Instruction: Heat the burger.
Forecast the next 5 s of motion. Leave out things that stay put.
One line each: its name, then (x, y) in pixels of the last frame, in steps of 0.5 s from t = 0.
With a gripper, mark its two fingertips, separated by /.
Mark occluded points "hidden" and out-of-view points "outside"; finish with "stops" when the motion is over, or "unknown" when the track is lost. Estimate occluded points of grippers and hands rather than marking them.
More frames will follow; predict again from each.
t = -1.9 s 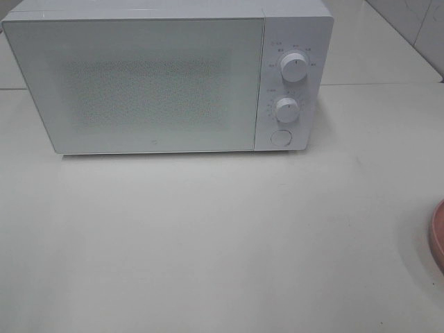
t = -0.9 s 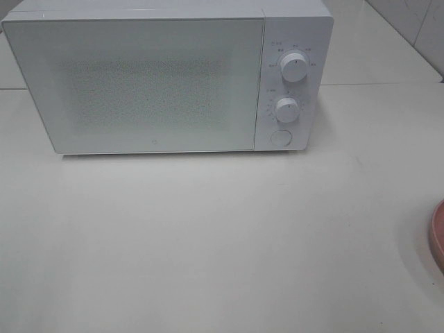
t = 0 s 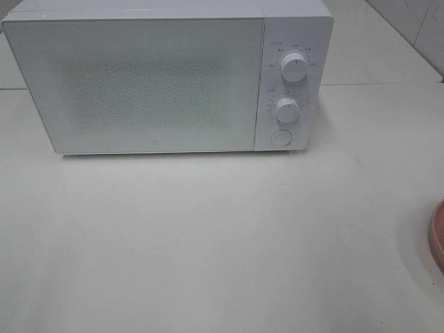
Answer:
black robot gripper: outside outside outside (421, 96)/(424, 97) (368, 124)/(373, 124) (311, 136)/(316, 136) (294, 131)/(299, 131) (305, 130)/(308, 134) (308, 141)/(309, 145) (298, 153)/(298, 157) (290, 149)/(291, 154)

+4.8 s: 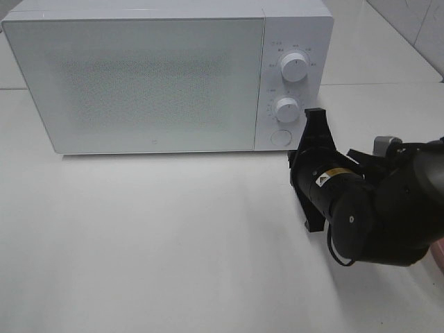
white microwave door: (144, 87) (144, 87) (144, 87) (144, 87) (144, 87) (144, 87) (143, 92) (125, 126) (86, 149) (67, 157) (64, 158)
black robot gripper: (290, 153)/(291, 157) (291, 144)/(291, 148) (281, 139)/(282, 143) (278, 135)/(279, 139) (277, 131)/(277, 135) (277, 130)/(278, 135) (277, 132)/(278, 136) (276, 132)/(277, 136) (276, 131)/(277, 135) (276, 129)/(277, 133) (269, 144)/(271, 148)

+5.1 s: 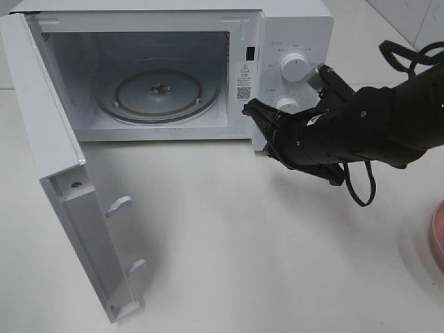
black robot gripper: (267, 148)/(270, 151) (299, 182)/(303, 185) (341, 209)/(349, 209) (417, 205)/(441, 200) (419, 241)/(443, 230) (411, 252)/(443, 238) (404, 269)/(443, 250) (408, 269)/(443, 252) (421, 266)/(443, 255) (431, 265)/(441, 258) (437, 264)/(442, 259)

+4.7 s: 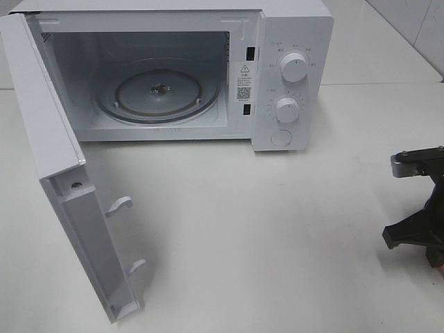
pink plate: (440, 234) (442, 235) (443, 236) hidden hidden hidden (429, 198) (392, 190) (345, 188) (301, 178) (273, 179)
burger: hidden hidden hidden hidden hidden hidden (438, 170) (396, 159) (340, 153) (296, 140) (264, 140)
black robot gripper: (435, 264)/(441, 259) (438, 263)/(443, 259) (440, 263)/(443, 258) outside outside outside (427, 267)/(427, 257) (411, 259)/(411, 250) (370, 254)/(370, 244) (332, 241)/(333, 231) (317, 236)/(318, 227)

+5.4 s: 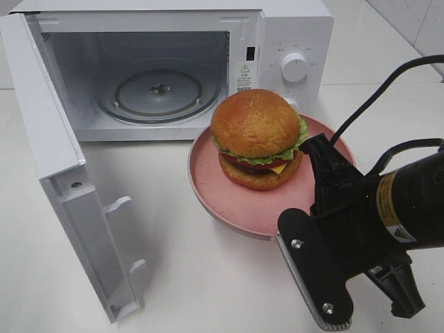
pink plate: (272, 174) (275, 178) (261, 175) (246, 173) (219, 157) (188, 139) (162, 132) (155, 122) (152, 110) (152, 104) (153, 100)
burger: (258, 139) (262, 144) (248, 143) (234, 142) (208, 127) (177, 109) (152, 103) (148, 94) (147, 83) (147, 77) (148, 72)
black robot gripper: (319, 225)/(320, 216) (327, 218)/(328, 210) (311, 214)/(312, 205) (294, 210)/(295, 201) (258, 192)/(258, 183) (219, 173)/(219, 165) (190, 165)/(191, 157) (180, 153)/(181, 146) (172, 141)/(173, 134) (170, 134)/(170, 127) (168, 129)/(169, 122)

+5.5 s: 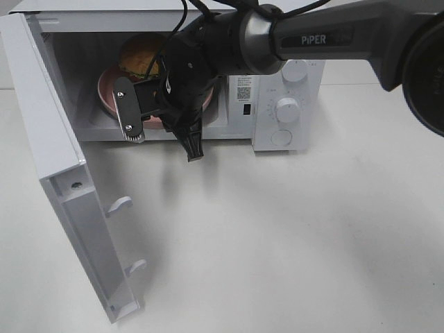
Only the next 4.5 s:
black robot gripper: (167, 123)/(168, 117) (166, 126)/(167, 114) (167, 132)/(166, 101) (175, 140)/(173, 88) (188, 147)/(186, 85) (208, 162)/(207, 99) (227, 177)/(228, 114) (276, 194)/(280, 140) (332, 211)/(339, 169) (383, 229)/(394, 191)

